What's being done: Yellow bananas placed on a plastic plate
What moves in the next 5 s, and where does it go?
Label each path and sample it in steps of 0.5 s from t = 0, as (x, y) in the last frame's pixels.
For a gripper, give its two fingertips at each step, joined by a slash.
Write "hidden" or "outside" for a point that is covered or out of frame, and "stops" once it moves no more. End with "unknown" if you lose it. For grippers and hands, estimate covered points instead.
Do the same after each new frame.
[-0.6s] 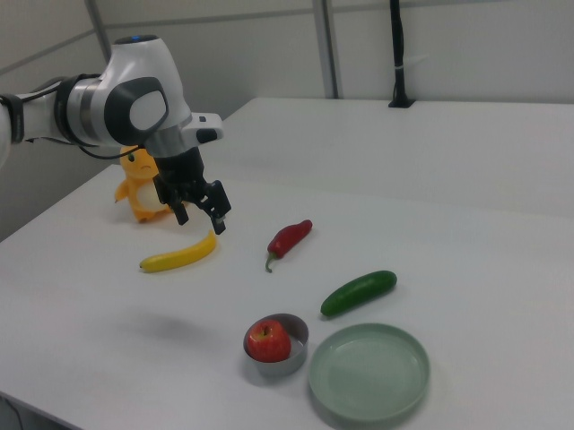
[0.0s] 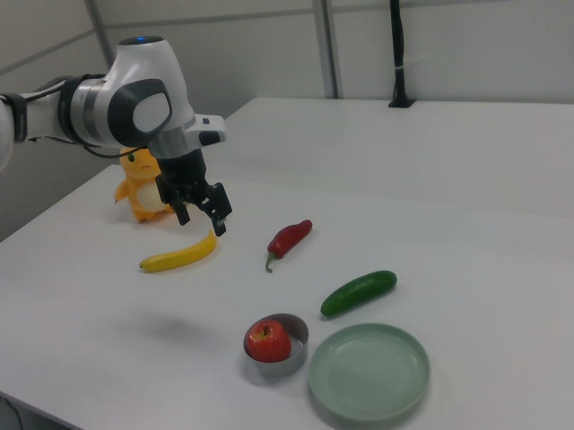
yellow banana: (182, 257) (182, 257) (182, 257) (184, 256) (187, 255) (208, 259) (239, 267) (270, 274) (309, 306) (350, 347) (372, 371)
gripper: (222, 233)/(189, 224) (225, 233)/(206, 213) (209, 240)/(202, 219) (198, 256)/(192, 235) (201, 265)/(196, 252) (207, 254)/(205, 248) (254, 232)/(249, 226) (289, 262)/(280, 260) (371, 287)/(358, 286) (387, 334)/(372, 334) (403, 333)/(362, 334)

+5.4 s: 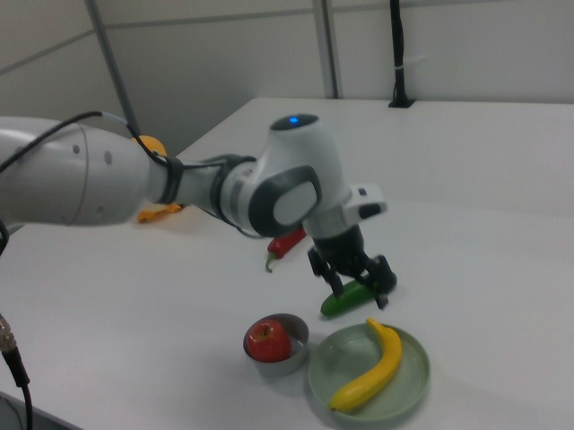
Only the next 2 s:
gripper: (384, 307)/(344, 296) (289, 253)/(261, 238) (217, 231)/(188, 220) (221, 237)/(187, 232) (220, 236)/(185, 231)

